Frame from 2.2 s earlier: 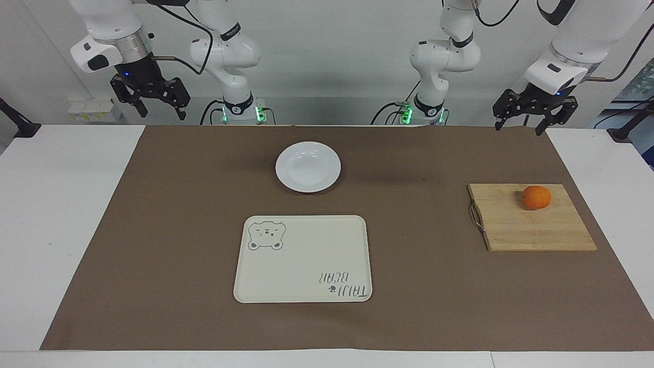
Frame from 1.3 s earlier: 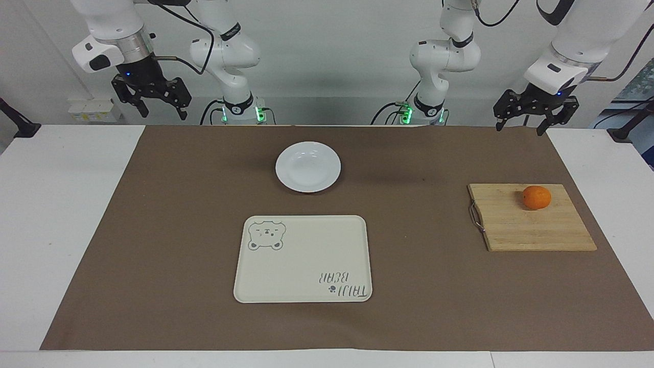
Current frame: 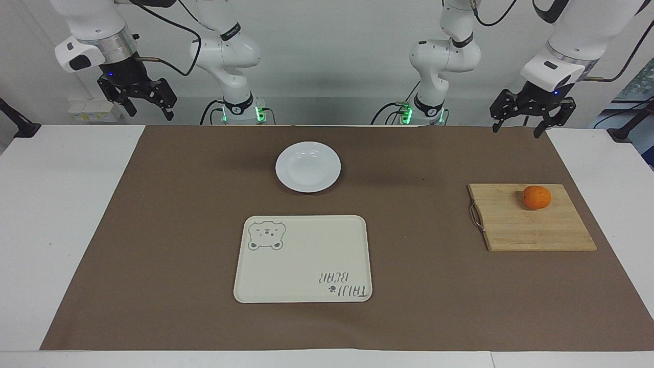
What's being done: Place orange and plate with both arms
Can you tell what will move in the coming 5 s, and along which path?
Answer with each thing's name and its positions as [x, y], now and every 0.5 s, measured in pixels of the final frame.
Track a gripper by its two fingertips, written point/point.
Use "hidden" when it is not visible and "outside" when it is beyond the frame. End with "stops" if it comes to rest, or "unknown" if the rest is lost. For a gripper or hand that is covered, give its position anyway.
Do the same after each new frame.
orange: [536, 197] [536, 197] [536, 197] [536, 197] [536, 197] [536, 197] [536, 197] [532, 198] [514, 199] [385, 183] [330, 167]
robot's left gripper: [500, 130]/[538, 134] [504, 130]/[542, 134] [518, 136]/[556, 139] [540, 161]/[574, 163] [544, 185]/[573, 188] [535, 202]/[562, 206] [526, 198]/[551, 201] [526, 197]/[547, 200] [465, 199]/[488, 208] [369, 181]/[390, 188] [313, 161]/[333, 168]

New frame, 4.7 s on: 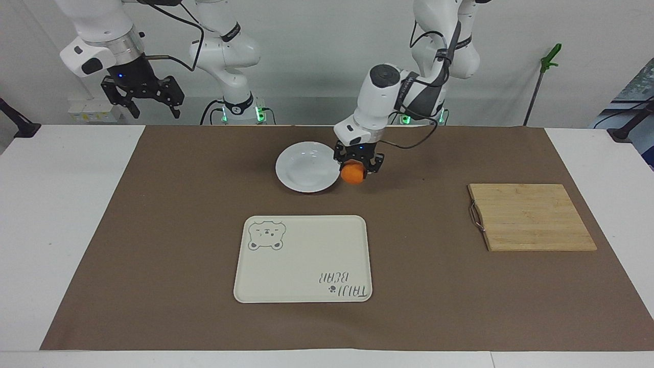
orange: [353, 173] [315, 163] [309, 163] [306, 164] [303, 171] stops
robot's left gripper: [341, 171]/[363, 177] [303, 160]/[322, 168] [296, 156]/[317, 164] [299, 155]/[323, 164] [346, 157]/[373, 163] [425, 164]/[455, 169] [482, 134]/[517, 140] [496, 127]/[535, 132] [491, 119]/[529, 124] stops
robot's right gripper: [138, 115]/[176, 115] [138, 115]/[176, 115] [138, 115]/[176, 115] [138, 115]/[176, 115] [149, 124]/[186, 120] [182, 138]/[214, 130] [214, 144]/[239, 131] [235, 151]/[255, 136] [247, 153]/[264, 139] [254, 156]/[269, 145] [266, 162]/[280, 152]

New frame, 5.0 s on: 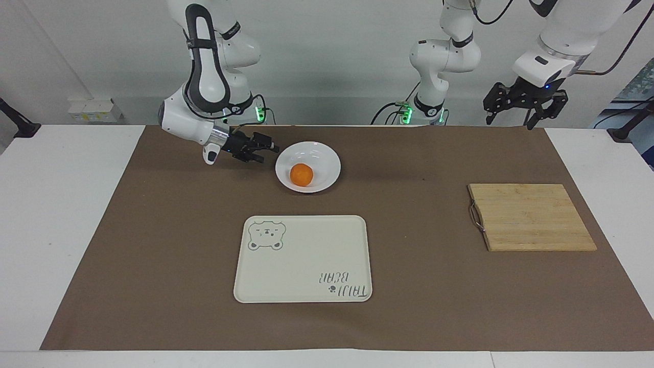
orange: [301, 175] [301, 175] [301, 175] [301, 175] [301, 175] [304, 175] [308, 175] [311, 175] [310, 174] [304, 170] [278, 163]
white plate: [308, 167] [308, 167] [308, 167] [308, 167] [308, 167] [310, 167] [313, 167] [315, 167] [313, 167] [309, 163] [285, 155]
robot's right gripper: [266, 162]/[280, 152] [268, 166]/[281, 156] [273, 168]/[287, 157] [281, 168]/[294, 158] [281, 169]/[294, 159] [284, 169]/[293, 162] [288, 168]/[291, 165] [289, 166]/[290, 165] [287, 166]/[288, 165] [282, 164]/[283, 163] [256, 156]/[257, 155]

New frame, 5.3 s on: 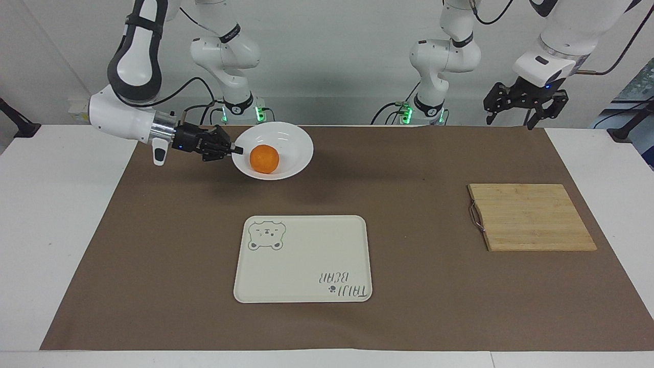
orange: [264, 159] [251, 167] [258, 197] [280, 254] [300, 271] [302, 271] [303, 268] [303, 265] stops
white plate: [272, 150] [260, 156] [268, 183] [290, 241] [306, 258] [308, 258] [308, 255] stops
robot's right gripper: [243, 153]/[243, 152] [227, 159]/[228, 158] [234, 179]/[234, 178] [255, 232]/[255, 232] [277, 253]/[277, 253] [276, 253]/[277, 252] [277, 251]/[278, 251] [278, 249]/[279, 249] [267, 251]/[280, 243] [244, 247]/[266, 236] [205, 240]/[235, 233]

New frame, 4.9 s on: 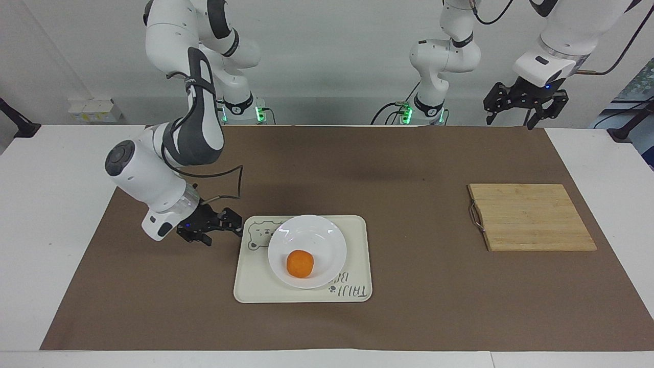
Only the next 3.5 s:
robot's right gripper: [213, 243]/[241, 235] [205, 223]/[239, 222] [197, 193]/[232, 194] [164, 146]/[201, 150] [140, 105]/[178, 110] [142, 111]/[180, 113] [143, 114]/[181, 115] unknown

